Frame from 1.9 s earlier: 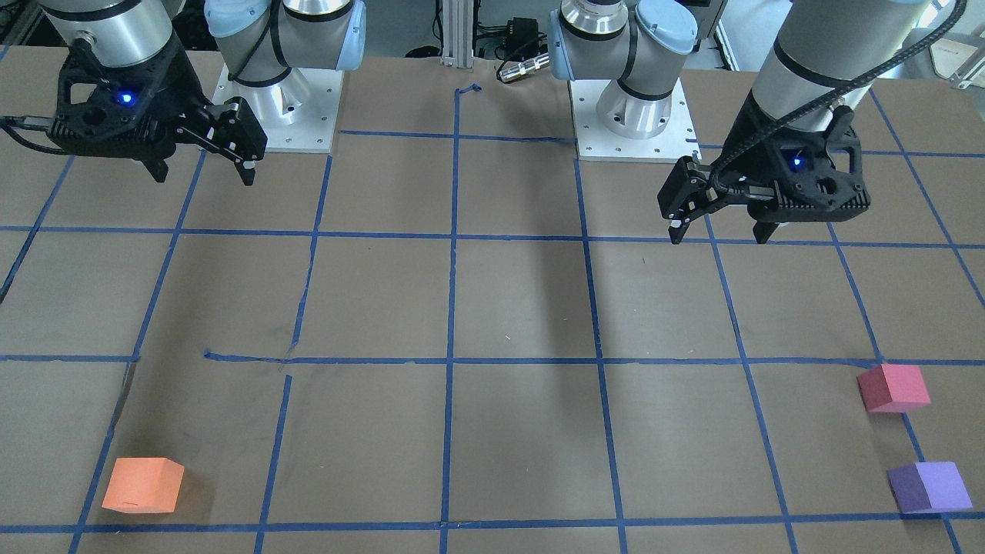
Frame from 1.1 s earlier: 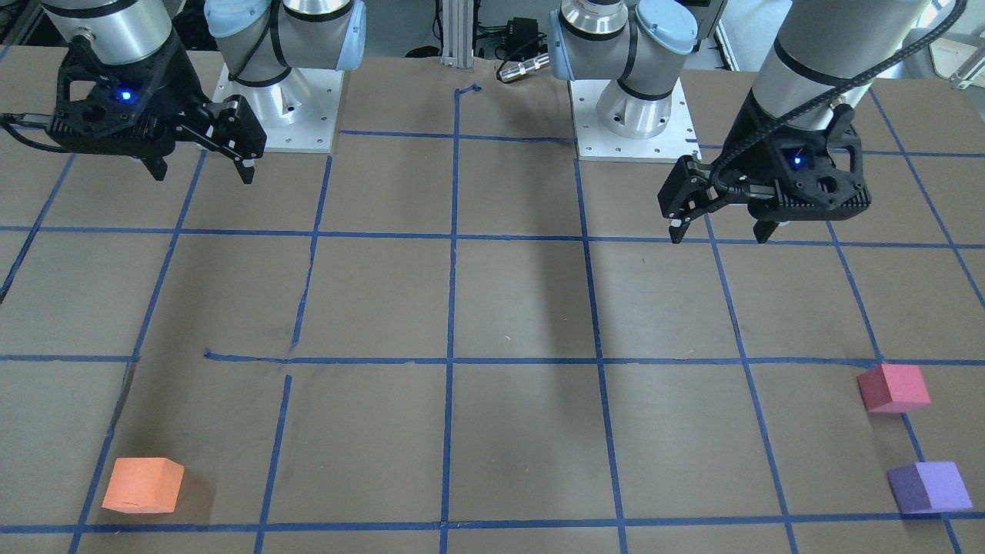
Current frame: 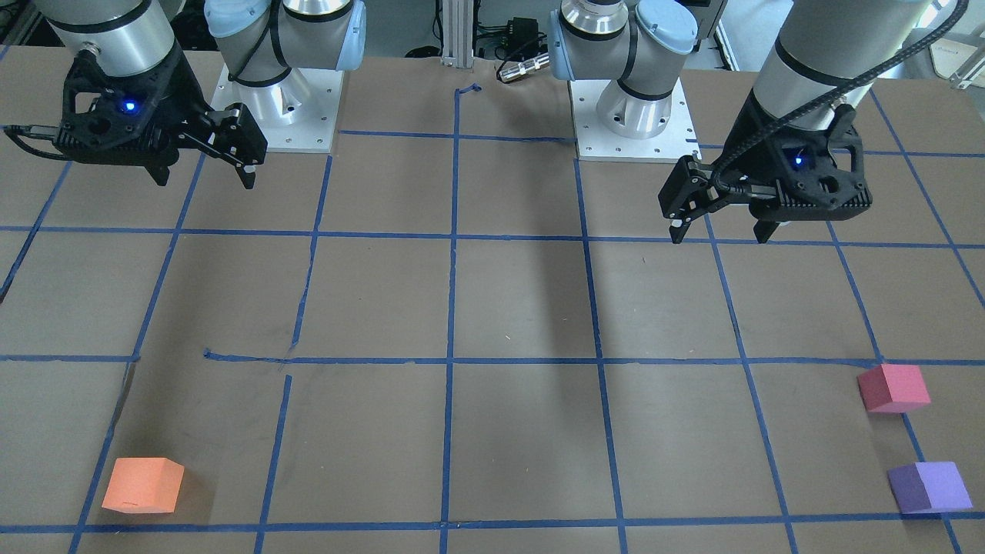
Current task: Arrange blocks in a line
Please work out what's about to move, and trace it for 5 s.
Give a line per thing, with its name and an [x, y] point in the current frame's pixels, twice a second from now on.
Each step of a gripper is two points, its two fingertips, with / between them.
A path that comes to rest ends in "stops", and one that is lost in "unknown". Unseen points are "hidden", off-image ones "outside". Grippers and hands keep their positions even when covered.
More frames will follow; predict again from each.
robot's right gripper: [246, 181]/[166, 178] [246, 183]/[166, 179] [234, 204]/[155, 201] [172, 305]/[91, 307] [158, 391]/[77, 397] [164, 441]/[87, 447] [146, 474]/[69, 480] [157, 487]/[84, 494] [166, 495]/[95, 502] [171, 493]/[105, 500] [162, 497]/[117, 502]

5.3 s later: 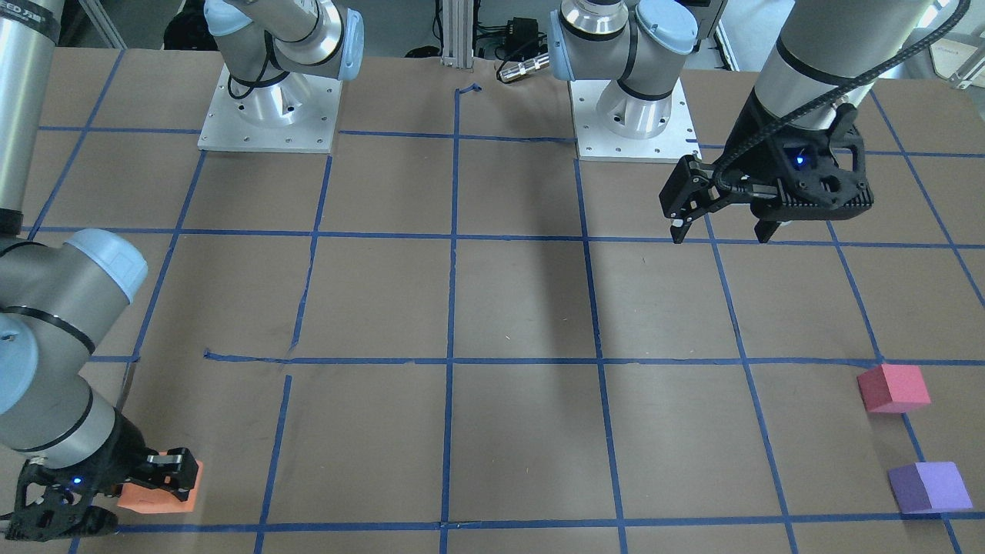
orange block: [160, 486] [259, 468] [359, 450] [458, 432] [470, 432] stops
robot's left gripper: [755, 237]/[678, 238] [755, 237]/[678, 238] [756, 237]/[679, 238] [756, 236]/[679, 238] [753, 237]/[677, 239] [751, 238]/[676, 239] [750, 261]/[674, 263] [695, 346]/[622, 343] [592, 413]/[524, 410] [526, 432]/[463, 428] [511, 436]/[450, 431]
robot's right gripper: [178, 495]/[132, 498] [321, 465]/[276, 466] [434, 444]/[392, 444] [481, 434]/[442, 433] [492, 436]/[452, 435] [505, 439]/[444, 435] [475, 436]/[409, 431] [368, 376]/[292, 374] [282, 271]/[198, 276] [267, 199]/[183, 202] [265, 173]/[183, 174]

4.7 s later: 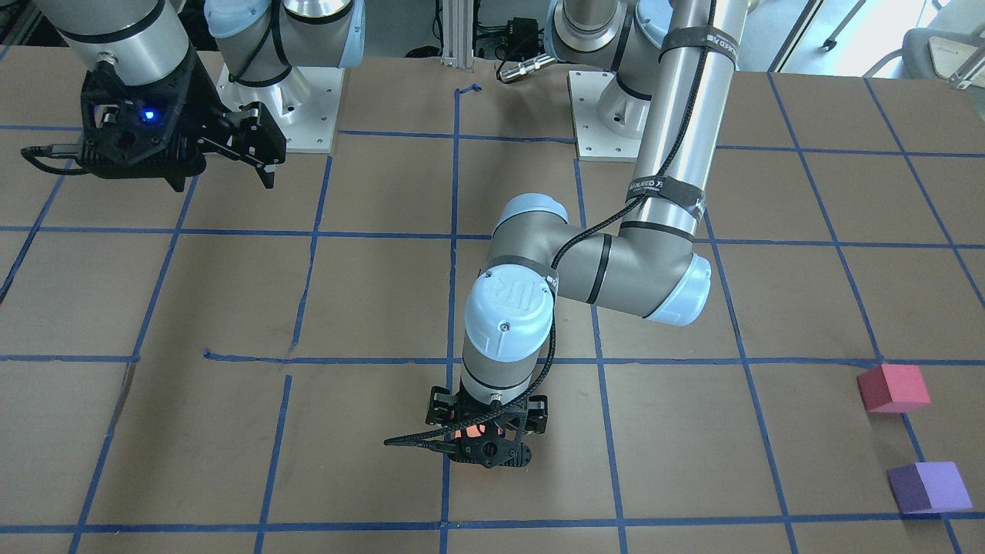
orange block: [477, 434] [477, 434] [480, 434] [484, 435] [540, 445] [675, 468] [786, 459] [898, 451] [949, 443] [942, 435] [933, 434]
robot's left gripper: [515, 434]/[452, 430] [510, 436]/[450, 432] [509, 438]/[451, 433] [497, 441]/[462, 438] [548, 453]/[510, 454] [719, 466]/[679, 472] [877, 449]/[836, 451] [967, 448]/[929, 447] [973, 442]/[938, 442] [959, 437]/[927, 438] [945, 435]/[913, 436]

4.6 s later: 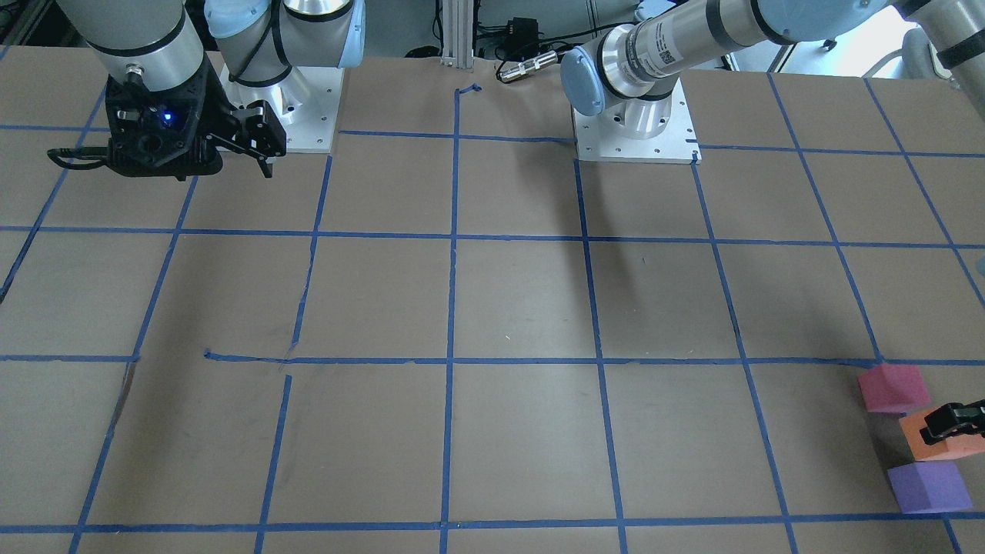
orange block: [940, 434] [931, 434] [922, 435] [913, 435] stops
robot's left gripper: [958, 436]/[926, 438] [941, 434]/[909, 435] [929, 437]/[898, 438] [926, 439]/[895, 440] [927, 441]/[896, 440] [926, 443]/[895, 442] [915, 440]/[882, 439] [935, 436]/[881, 434] [950, 440]/[893, 438] [959, 439]/[901, 438] outside/[924, 410]

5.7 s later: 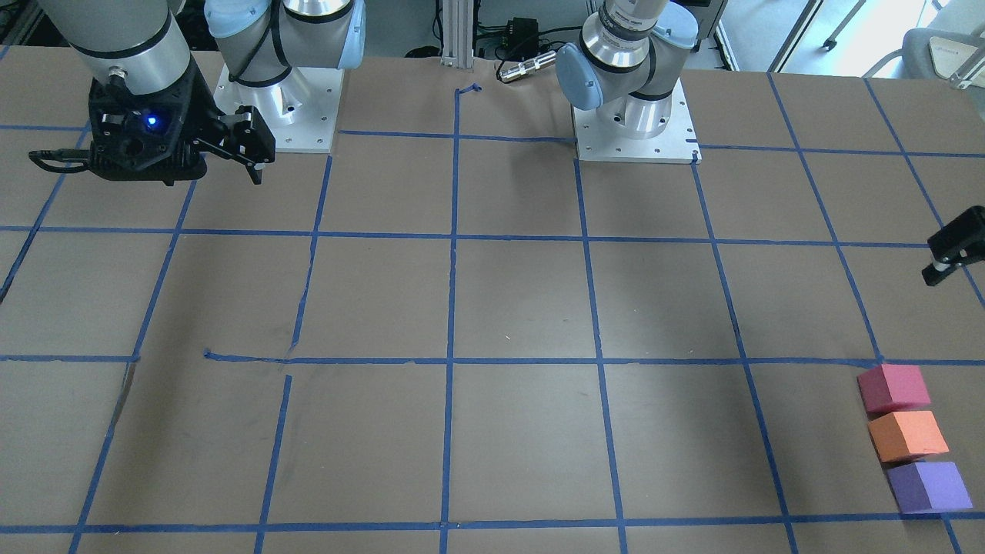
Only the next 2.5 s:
robot's left gripper: outside/[928, 284] [939, 234]/[866, 227] [831, 237]/[757, 232] [746, 242]/[671, 235] [734, 242]/[658, 237] [733, 241]/[657, 236]

